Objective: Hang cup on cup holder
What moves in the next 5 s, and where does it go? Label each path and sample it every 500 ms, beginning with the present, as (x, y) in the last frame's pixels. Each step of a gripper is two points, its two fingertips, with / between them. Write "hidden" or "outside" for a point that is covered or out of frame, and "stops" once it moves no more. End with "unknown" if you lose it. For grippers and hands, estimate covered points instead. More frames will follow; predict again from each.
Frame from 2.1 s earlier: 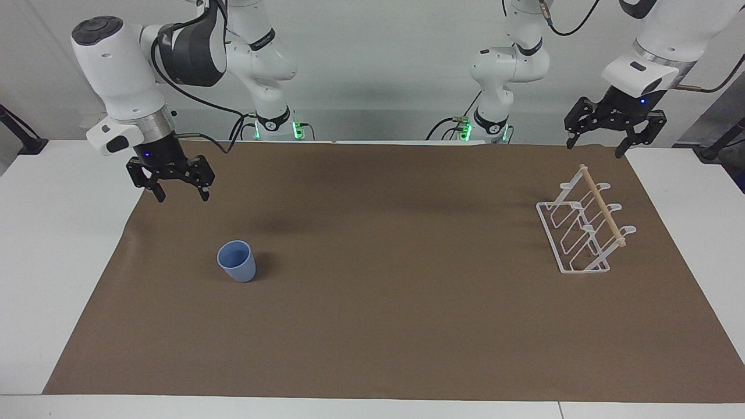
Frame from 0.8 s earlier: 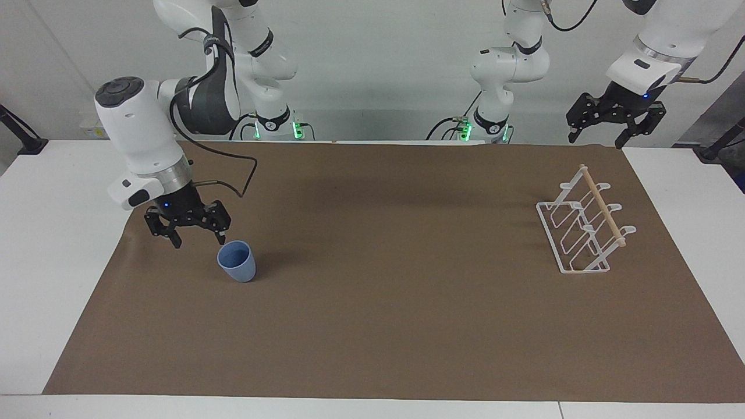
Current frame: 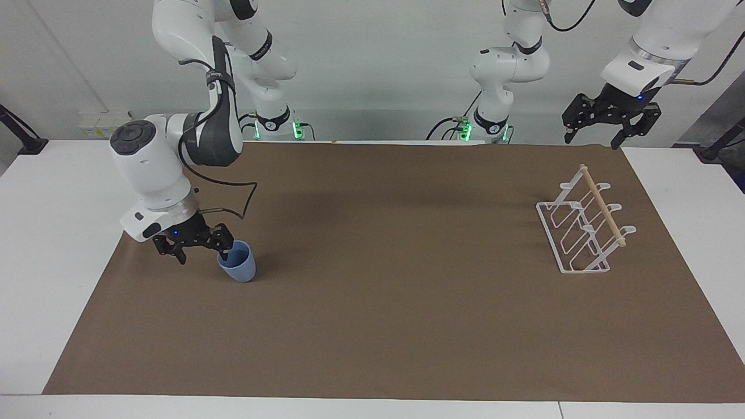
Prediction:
blue cup: (237, 261) (237, 261) (237, 261) (237, 262) (236, 267) (235, 260) (252, 243) (295, 222) (362, 182) (413, 148) (446, 135)
robot's left gripper: (570, 140)/(613, 145) (570, 139)/(613, 144) (569, 139)/(612, 144) (569, 139)/(612, 144) (570, 139)/(614, 144) (571, 139)/(614, 144) (571, 139)/(615, 144) (571, 139)/(615, 144) (570, 138)/(613, 143) (563, 128)/(605, 134) (542, 119)/(581, 139)
robot's right gripper: (186, 262)/(225, 258) (197, 266)/(233, 263) (199, 267)/(234, 264) (211, 268)/(226, 267) (220, 268)/(222, 268) (214, 262)/(217, 262) (226, 247)/(228, 247) (275, 226)/(277, 226) (349, 191)/(351, 190) (403, 157)/(404, 155) (428, 148)/(430, 147)

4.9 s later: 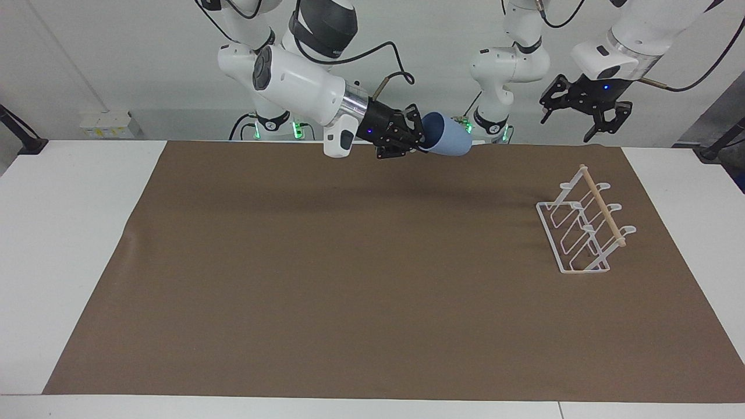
blue cup: (446, 135) (446, 135) (446, 135) (446, 135) (444, 134) (443, 133) (438, 131) (456, 139) (498, 154) (545, 164) (578, 173)
robot's left gripper: (545, 120)/(585, 138) (516, 115)/(545, 143) (472, 122)/(489, 152) (450, 127)/(467, 156) (442, 130)/(458, 157) (443, 136)/(456, 157) (437, 133)/(448, 154) (456, 142)/(469, 162) (510, 157)/(527, 174) (564, 162)/(581, 179) (590, 164)/(606, 180)
robot's right gripper: (428, 149)/(429, 147) (428, 149)/(430, 148) (429, 149)/(430, 147) (429, 149)/(430, 147) (428, 148)/(430, 146) (427, 147)/(429, 145) (419, 156)/(436, 139) (408, 164)/(433, 141) (338, 197)/(369, 175) (252, 225)/(294, 214) (177, 220)/(221, 219)

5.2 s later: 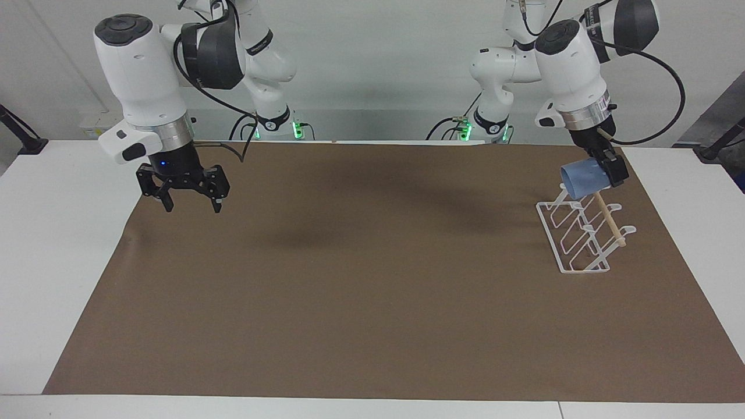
blue cup: (588, 177) (595, 194) (602, 204) (605, 210) (606, 213) (602, 219) (575, 240) stops
robot's left gripper: (605, 167)/(620, 184) (609, 184)/(620, 203) (622, 186)/(633, 206) (622, 194)/(633, 213) (624, 198)/(635, 217) (622, 198)/(634, 219) (619, 195)/(635, 220) (601, 175)/(635, 189) (565, 159)/(607, 163) (553, 156)/(594, 156) (559, 156)/(600, 156)
robot's right gripper: (172, 210)/(217, 211) (173, 199)/(216, 201) (181, 198)/(222, 199) stops

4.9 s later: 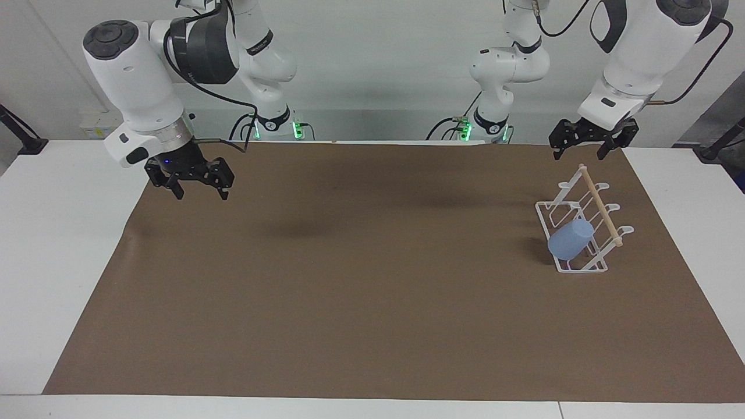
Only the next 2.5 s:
robot's left gripper: (559, 155)/(600, 155) (574, 157)/(613, 157) (578, 154)/(617, 153) (565, 150)/(605, 151) stops

